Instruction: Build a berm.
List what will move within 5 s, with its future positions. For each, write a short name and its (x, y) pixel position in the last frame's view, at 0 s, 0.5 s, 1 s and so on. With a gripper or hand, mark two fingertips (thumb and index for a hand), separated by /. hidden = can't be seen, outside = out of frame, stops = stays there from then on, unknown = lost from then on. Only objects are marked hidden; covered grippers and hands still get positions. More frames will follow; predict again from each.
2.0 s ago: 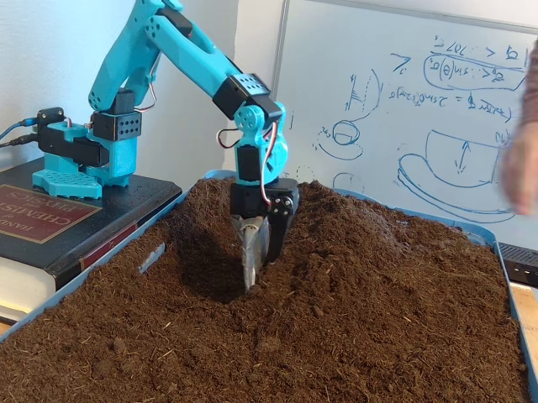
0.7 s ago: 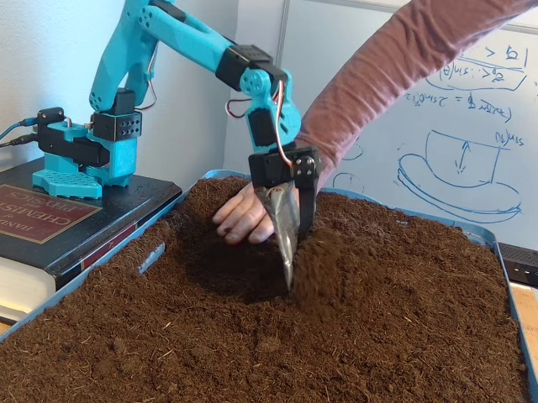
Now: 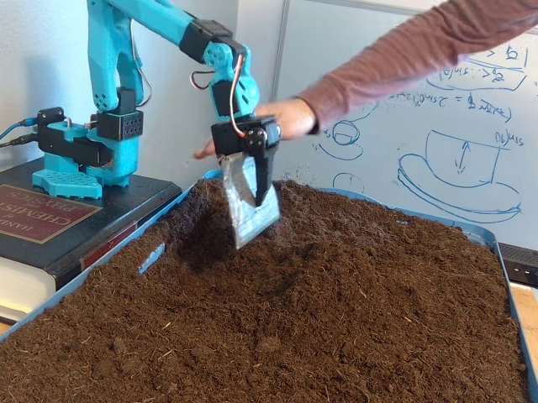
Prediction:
robot gripper with scoop: (256, 233)/(257, 206) (243, 231)/(247, 206) (221, 212)/(225, 189) (204, 222)/(213, 202) (220, 233)/(233, 216) (245, 242)/(263, 226) (273, 240)/(291, 224) (286, 230)/(300, 213) (306, 209)/(306, 186) (294, 201)/(288, 176) (234, 213)/(236, 190)
human hand: (240, 152)/(195, 155) (296, 190)/(249, 177) (405, 185)/(388, 185) (405, 215)/(387, 213) outside outside outside outside outside outside outside

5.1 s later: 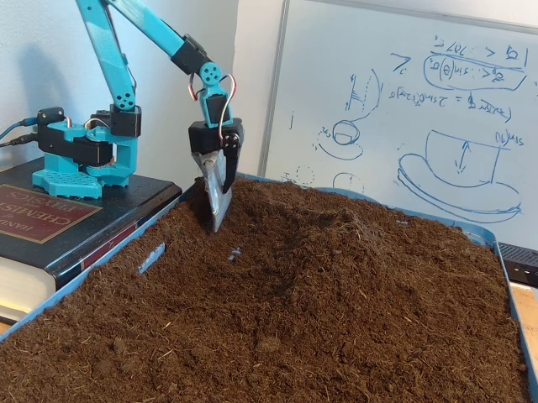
robot gripper with scoop: (222, 216)/(225, 193) (220, 230)/(224, 209) (242, 236)/(255, 220) (267, 234)/(278, 216) (292, 231)/(302, 213) (298, 216)/(304, 195) (276, 180)/(275, 155) (174, 205)/(179, 186) (161, 274)/(169, 258) (175, 287)/(189, 274) (208, 288)/(223, 274)

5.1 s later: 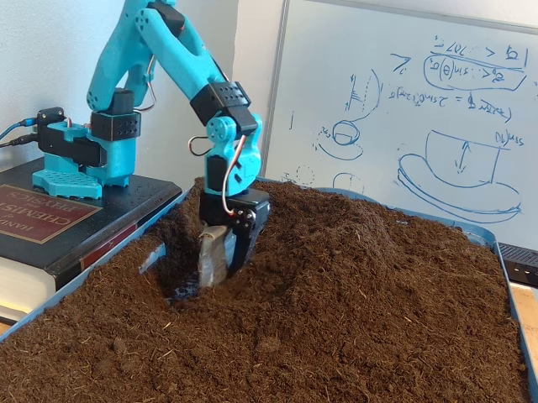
robot gripper with scoop: (215, 287)/(230, 274) (269, 262)/(281, 240) (306, 229)/(307, 204) (315, 208)/(309, 181) (293, 207)/(289, 182) (286, 216)/(285, 192) (280, 225)/(282, 202) (298, 221)/(296, 201) (292, 212)/(289, 192) (248, 206)/(250, 185) (257, 226)/(261, 207)

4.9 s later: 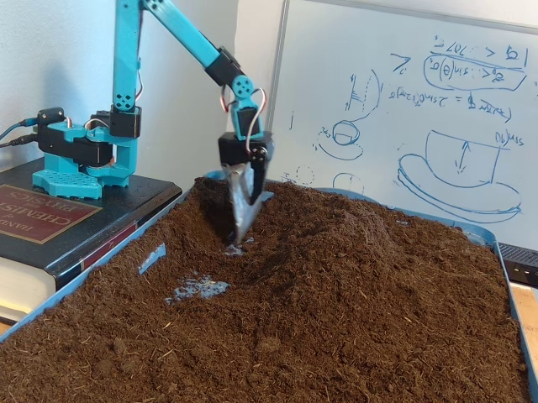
robot gripper with scoop: (249, 225)/(252, 205) (290, 232)/(295, 214) (331, 205)/(328, 184) (375, 170)/(363, 147) (420, 172)/(403, 151) (446, 234)/(431, 213) (453, 246)/(437, 225) (433, 277)/(420, 254) (414, 287)/(404, 264) (392, 281)/(383, 260) (377, 277)/(369, 255)

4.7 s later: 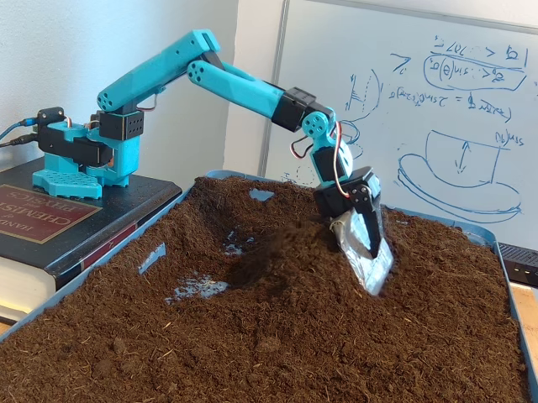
robot gripper with scoop: (383, 279)/(375, 258) (372, 275)/(365, 253) (409, 242)/(400, 218) (418, 280)/(408, 258) (399, 276)/(390, 254) (380, 272)/(373, 250) (381, 265)/(374, 243) (412, 253)/(402, 233) (418, 258)/(407, 240) (397, 261)/(390, 243) (373, 257)/(368, 239)

